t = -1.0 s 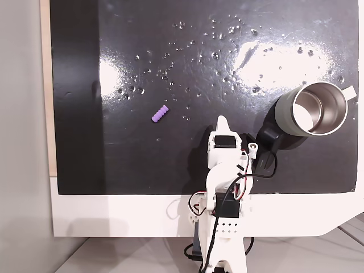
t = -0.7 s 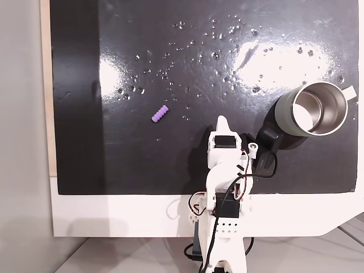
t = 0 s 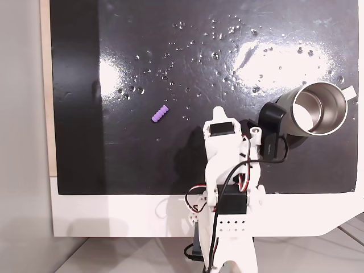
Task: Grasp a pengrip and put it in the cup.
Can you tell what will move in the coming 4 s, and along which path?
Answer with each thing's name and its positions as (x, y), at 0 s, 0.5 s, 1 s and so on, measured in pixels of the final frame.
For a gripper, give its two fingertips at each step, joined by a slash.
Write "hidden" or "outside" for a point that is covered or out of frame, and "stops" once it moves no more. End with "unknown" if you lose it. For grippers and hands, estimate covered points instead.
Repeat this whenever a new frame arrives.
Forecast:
purple pen grip: (160, 114) (160, 114) (160, 114) hidden hidden hidden (166, 140) hidden (292, 121)
white robot gripper: (218, 107)/(219, 112) (219, 88)/(221, 96) (195, 91)/(201, 105) (167, 103)/(177, 117) (159, 108)/(168, 119) (156, 112)/(163, 118) (159, 135)/(166, 139) (192, 149)/(199, 154) (263, 123)/(268, 131)

